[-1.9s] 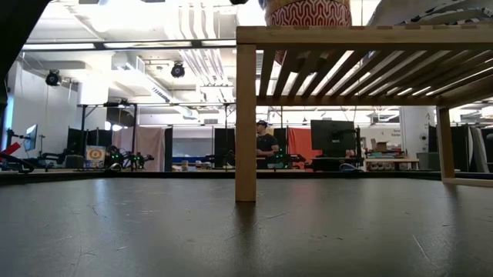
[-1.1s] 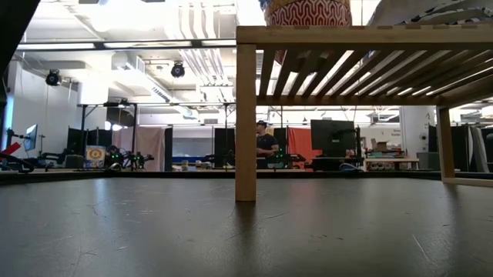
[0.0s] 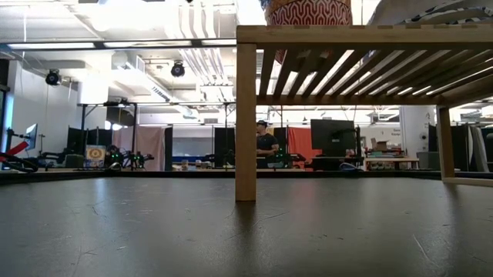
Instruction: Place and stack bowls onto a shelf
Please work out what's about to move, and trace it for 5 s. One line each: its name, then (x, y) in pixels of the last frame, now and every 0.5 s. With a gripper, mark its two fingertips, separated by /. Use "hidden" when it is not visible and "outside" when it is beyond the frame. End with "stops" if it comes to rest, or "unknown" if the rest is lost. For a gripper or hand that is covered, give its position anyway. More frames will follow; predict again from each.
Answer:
black robot gripper: (189, 2)/(192, 0) (177, 26)/(182, 18) (167, 52)/(170, 43) (158, 77)/(161, 68) (147, 95)/(151, 88) (147, 96)/(151, 88) (147, 97)/(151, 89) (147, 97)/(151, 89) (147, 95)/(151, 88) (142, 76)/(145, 68) (130, 49)/(131, 38)

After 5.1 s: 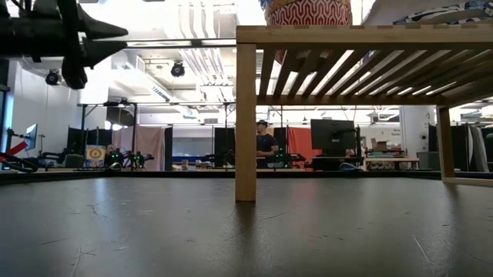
black robot gripper: (127, 45)/(128, 32) (115, 32)/(112, 18) (112, 30)/(109, 17) stops

